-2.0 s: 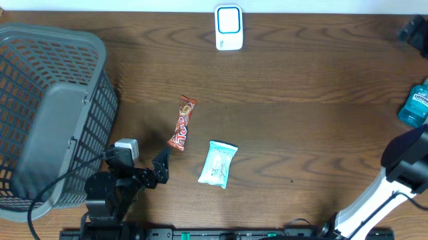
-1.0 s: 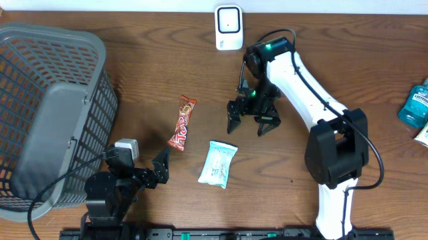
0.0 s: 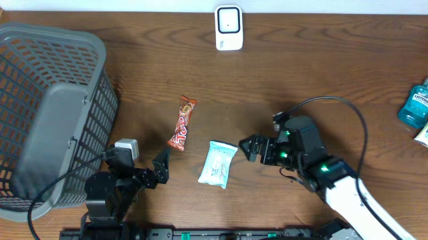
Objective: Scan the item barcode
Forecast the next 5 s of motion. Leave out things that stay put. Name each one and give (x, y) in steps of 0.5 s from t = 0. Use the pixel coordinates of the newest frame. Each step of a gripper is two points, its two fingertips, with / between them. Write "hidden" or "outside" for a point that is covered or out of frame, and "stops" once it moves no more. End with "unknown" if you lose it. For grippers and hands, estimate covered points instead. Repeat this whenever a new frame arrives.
light blue wipes packet: (218, 164) (218, 164) (218, 164) (220, 164) (241, 163) (254, 163) (254, 163) (259, 160) (263, 158) stops
robot's right gripper: (240, 144)/(265, 147) (219, 151)/(237, 154) (214, 173)/(229, 182) (219, 172)/(228, 180) (252, 172)/(252, 172) (271, 146)/(285, 148) (255, 158)/(271, 159) (261, 159)/(262, 159) (291, 124)/(293, 124) (246, 155)/(273, 144) (257, 166)/(270, 160)

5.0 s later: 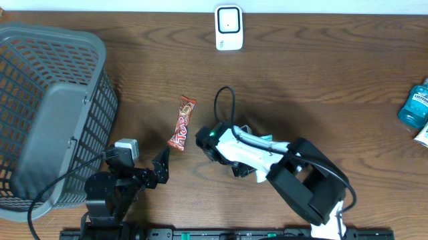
light blue wipes packet: (263, 158) (248, 150) (225, 136) (224, 135) (229, 143) (235, 152) (235, 152) (240, 131) (250, 99) (243, 57) (245, 30)
robot's right gripper: (257, 166)/(270, 160) (259, 159)/(259, 159) (225, 143)/(225, 143) (227, 147)/(227, 147) (232, 158)/(232, 158) (240, 167)/(240, 167) (240, 168)/(240, 168) (235, 140)/(235, 140) (251, 115)/(251, 115) (244, 78)/(244, 78) (250, 40)/(250, 40)

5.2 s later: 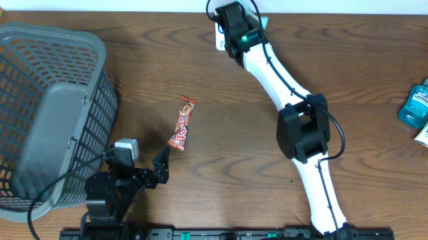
light blue wipes packet: (249, 23) (239, 30) hidden hidden (383, 77) (397, 87) stops
red candy bar: (183, 123) (183, 123) (183, 123) (183, 123) (183, 123) (183, 123) (183, 123) (183, 123) (183, 123) (181, 128) (202, 123)
robot's right gripper: (251, 27)/(251, 27) (241, 32)/(241, 32) (255, 29)/(255, 29) (318, 40)/(318, 40) (389, 80)/(397, 81) (366, 59)/(395, 75) (239, 67)/(266, 83) (188, 101)/(188, 101) (183, 115)/(183, 115) (183, 124)/(183, 124) (211, 113)/(211, 113)

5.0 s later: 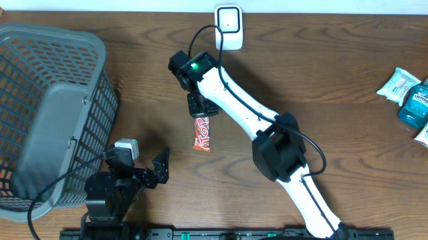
red candy bar: (202, 123) (202, 123) (202, 124) (203, 124) (203, 125) (214, 125) (216, 127) (202, 121) (199, 123) (241, 125) (241, 117)
robot's right gripper: (211, 113)/(211, 113) (201, 125)/(201, 125) (208, 133)/(208, 133) (182, 114)/(211, 109) (194, 127)/(210, 124) (208, 126)/(208, 126) (213, 132)/(213, 132) (198, 116)/(198, 116) (199, 127)/(199, 127) (249, 125)/(258, 123) (234, 104)/(263, 97)

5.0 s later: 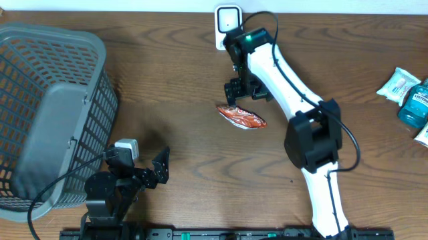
red candy bar: (241, 117) (242, 116) (242, 116) (242, 109) (241, 106) (226, 118) (219, 121) (231, 139) (258, 150) (267, 121) (251, 75)
robot's right gripper: (235, 105)/(264, 98) (218, 124)/(239, 104) (238, 121)/(253, 106) (241, 112)/(253, 99) (246, 109)/(246, 109) (224, 126)/(224, 126) (211, 116)/(211, 116) (232, 144)/(232, 144) (250, 149)/(250, 149) (270, 128)/(270, 128) (245, 88)/(245, 88)

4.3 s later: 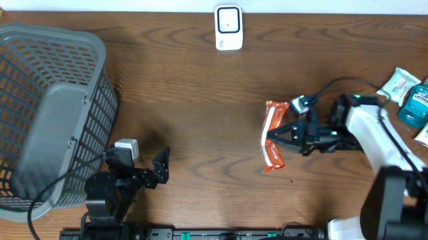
red candy bar: (273, 136) (257, 90) (240, 45) (227, 8) hidden (370, 60) (380, 102) (398, 136) (405, 140) stops
robot's right gripper: (269, 136)/(269, 136) (254, 108)/(254, 108) (242, 55)/(242, 55) (223, 5)/(223, 5) (227, 16)/(227, 16) (316, 24)/(316, 24) (376, 100)/(376, 100) (388, 121)/(399, 127) (407, 60)/outside (394, 50)/outside (367, 74)/(409, 78)

